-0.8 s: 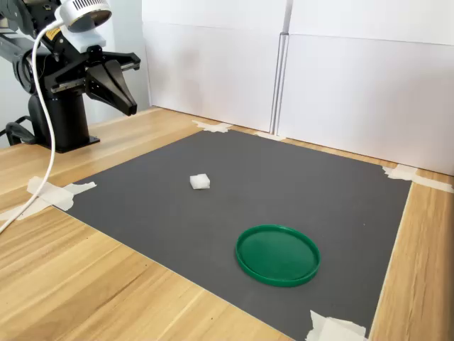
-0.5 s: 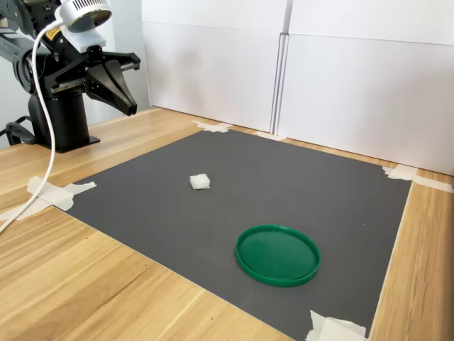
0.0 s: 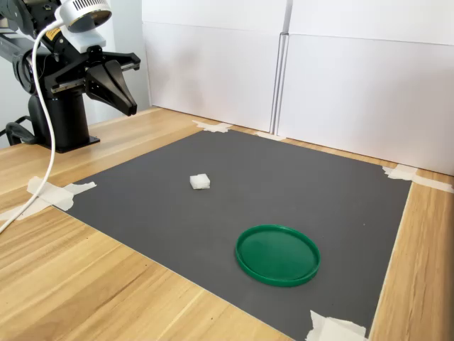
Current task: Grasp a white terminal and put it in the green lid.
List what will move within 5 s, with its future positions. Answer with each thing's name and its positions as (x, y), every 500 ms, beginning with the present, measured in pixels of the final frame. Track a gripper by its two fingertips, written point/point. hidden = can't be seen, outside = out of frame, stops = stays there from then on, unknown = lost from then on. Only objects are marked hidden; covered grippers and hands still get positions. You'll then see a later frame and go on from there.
gripper: (134, 114)/(134, 114) (134, 103)/(134, 103) (154, 76)/(154, 76) (177, 92)/(177, 92) (187, 108)/(187, 108) (184, 119)/(185, 119) (185, 111)/(193, 130) (179, 137)/(186, 155) (181, 153)/(187, 171) (196, 162)/(206, 182) (188, 162)/(203, 184)

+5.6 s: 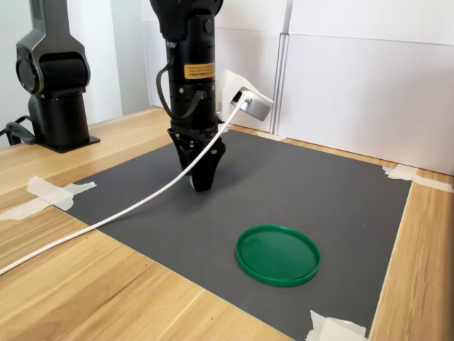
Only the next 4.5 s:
white terminal block: (200, 181) (201, 183) (233, 153) (262, 175) (269, 209) (272, 241) (272, 248) stops
gripper: (191, 171)/(203, 188) (192, 178)/(200, 191) (213, 164)/(221, 174) (255, 155)/(266, 166) (250, 227)/(259, 246) (255, 224)/(269, 249) (268, 182)/(279, 201) (224, 97)/(224, 97) (161, 100)/(161, 100) (135, 111)/(135, 111)

